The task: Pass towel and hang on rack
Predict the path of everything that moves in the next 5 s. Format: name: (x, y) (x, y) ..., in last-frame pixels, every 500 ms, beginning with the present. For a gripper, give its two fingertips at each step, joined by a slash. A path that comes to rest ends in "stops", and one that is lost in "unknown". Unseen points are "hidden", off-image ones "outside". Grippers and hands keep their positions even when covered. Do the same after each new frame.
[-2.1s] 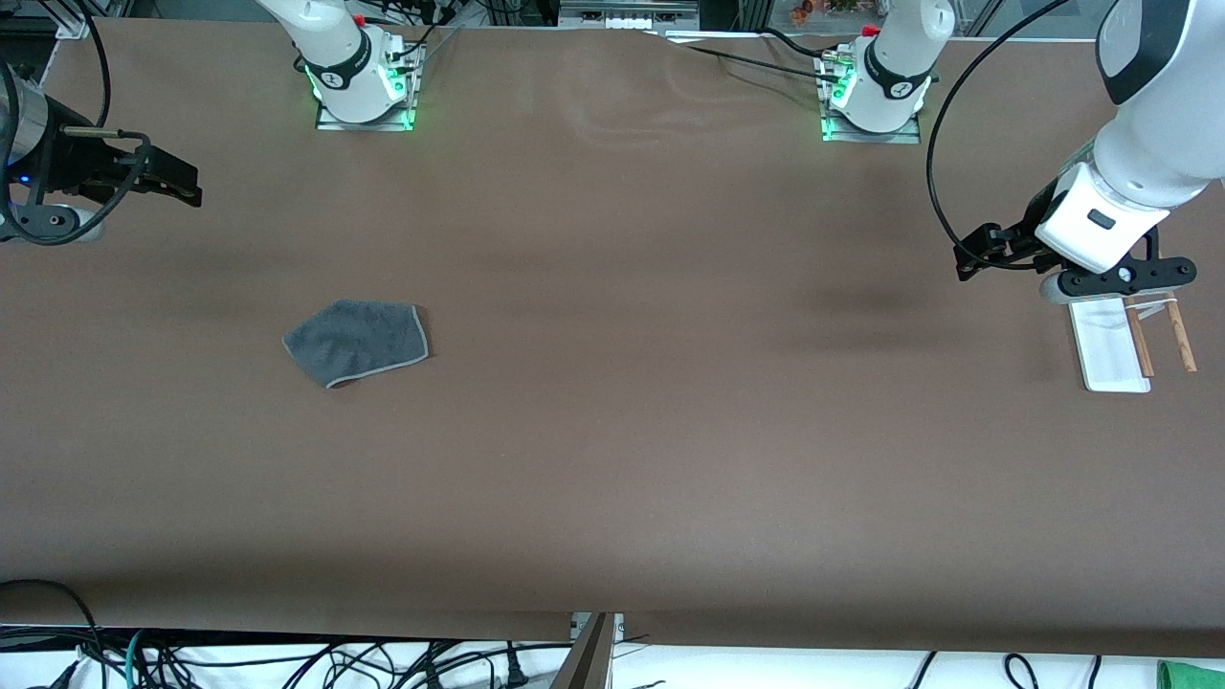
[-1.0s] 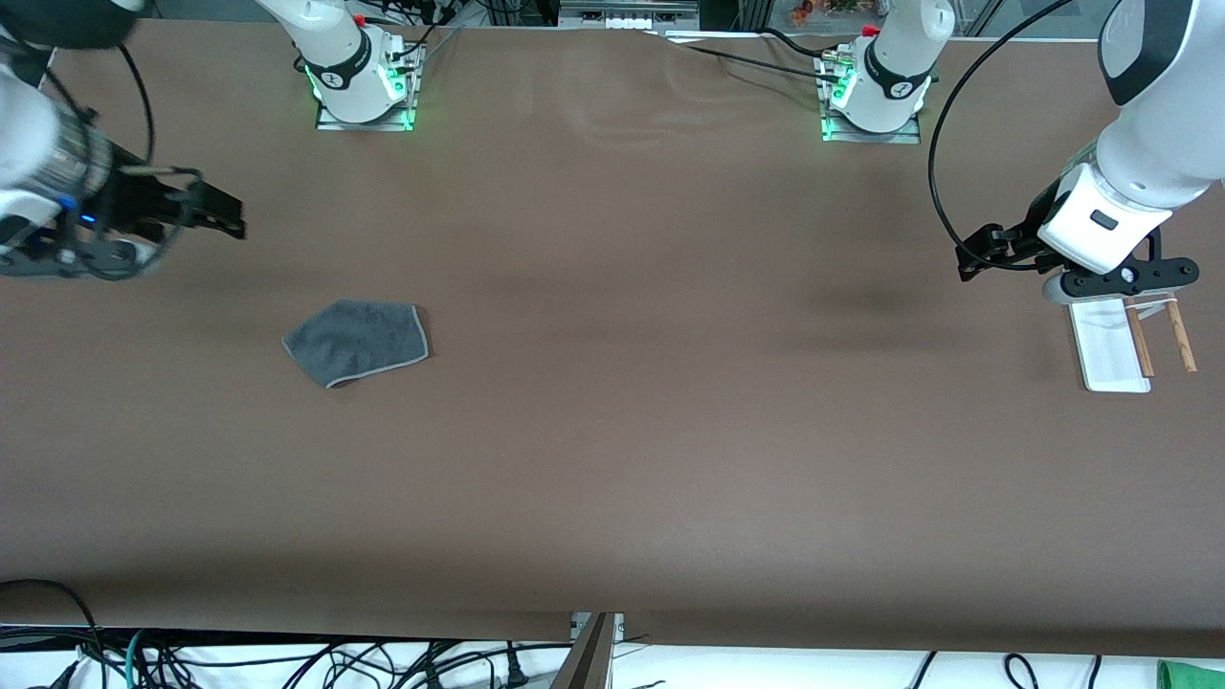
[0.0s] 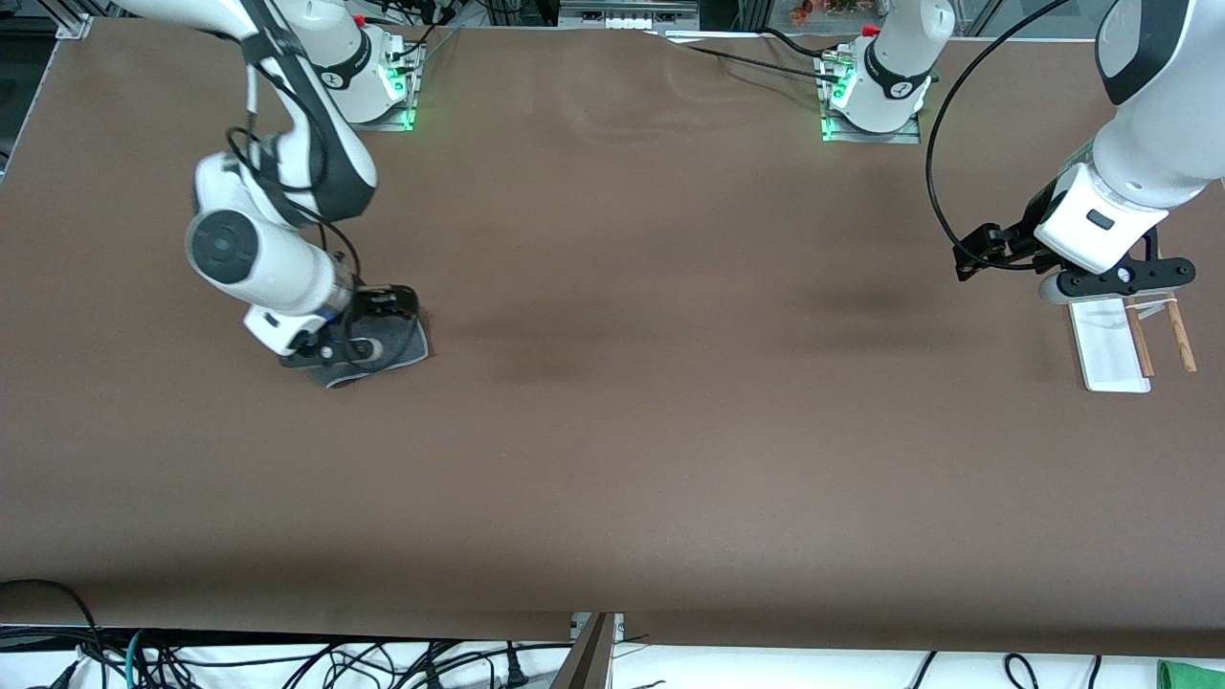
grey towel: (356, 341) (356, 341) (356, 341) (356, 341) (356, 341) (356, 341) (358, 343) (465, 357) (521, 321) (576, 286) (645, 251)
robot's left gripper: (961, 274)/(1031, 266) (961, 274)/(1031, 266) (960, 273)/(1030, 265) (959, 270)/(1030, 263) (960, 270)/(1030, 263) (959, 270)/(1030, 262) (956, 267)/(1026, 260) (940, 263)/(1010, 258) (925, 256)/(993, 260) (872, 245)/(920, 277) (819, 253)/(831, 304)
robot's right gripper: (349, 320)/(404, 314) (368, 326)/(421, 321) (383, 344)/(433, 337) (388, 351)/(436, 343) (402, 352)/(423, 349) (412, 352)/(415, 351) (401, 359)/(402, 359) (433, 323)/(434, 323) (505, 277)/(507, 277) (591, 228)/(593, 228) (644, 200)/(645, 200)

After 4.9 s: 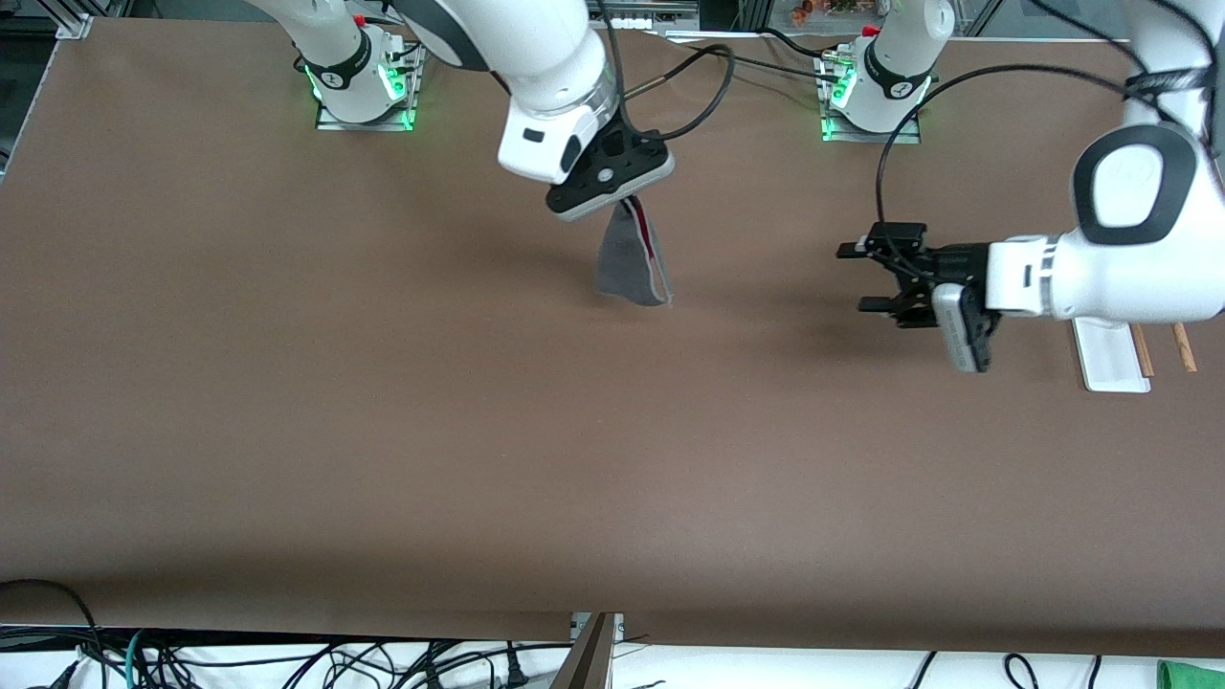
grey towel: (634, 256) (686, 231) (648, 247) (677, 233) (664, 231) (671, 232) (676, 255) (681, 281) (735, 328) (877, 350) (1005, 326)
robot's left gripper: (838, 253)/(856, 301) (769, 245)/(761, 309) (728, 238)/(710, 301) (702, 236)/(684, 296) (671, 254)/(666, 269) (667, 261)/(666, 262) (671, 265)/(671, 266) (675, 267)/(674, 269) (754, 306)/(753, 308) (892, 322)/(892, 324) (1111, 287)/(1112, 289)
robot's right gripper: (631, 205)/(633, 205) (673, 188)/(674, 187) (677, 186)/(679, 185) (683, 179)/(684, 178) (691, 169)/(693, 168) (692, 166)/(694, 166) (684, 173)/(696, 166) (654, 188)/(713, 153) (578, 235)/(648, 204) (434, 298)/(507, 285) (231, 304)/(308, 316)

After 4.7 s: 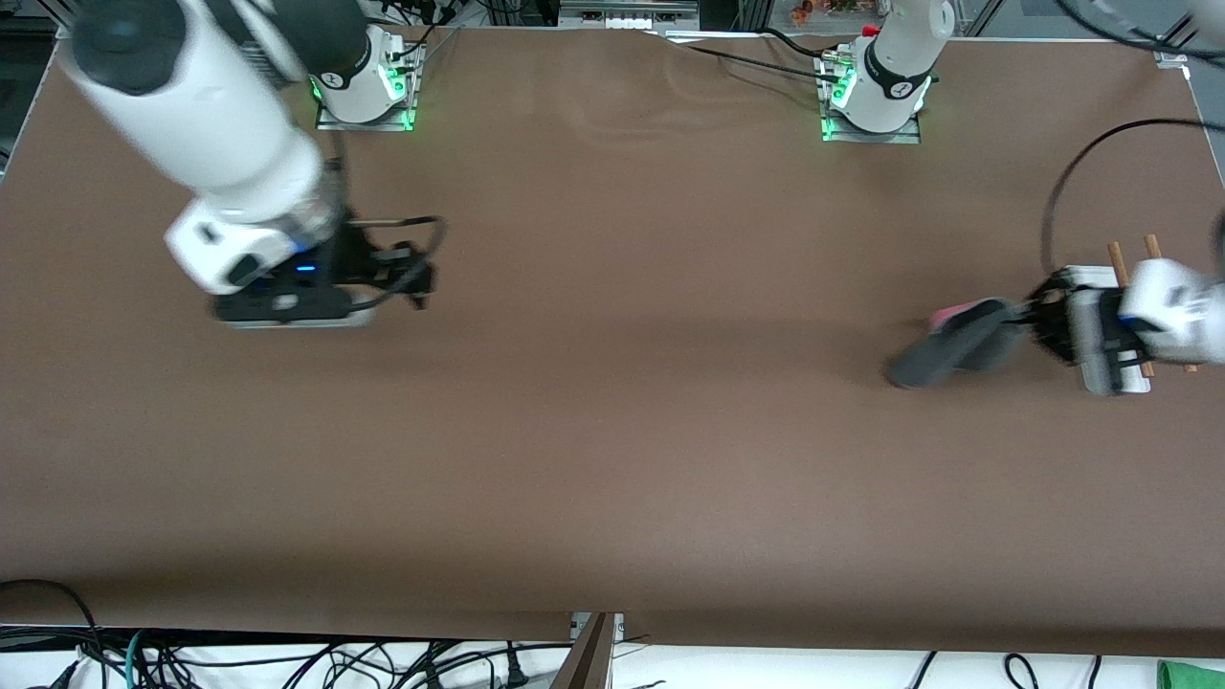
grey towel: (957, 343) (1050, 312) (1142, 281) (1150, 282) (1144, 284) (1131, 286) stops
robot's left gripper: (1007, 315)/(1007, 316) (1173, 261)/(1173, 262) outside outside outside outside outside outside (1154, 313)/(1202, 348) (1036, 339)/(1094, 359) (984, 304)/(1049, 313)
robot's right gripper: (339, 304)/(416, 303) (161, 289)/(235, 311) (48, 259)/(132, 274) (32, 225)/(115, 234) (39, 199)/(114, 204) (60, 194)/(139, 195) (64, 199)/(144, 200) (66, 205)/(145, 206) stops

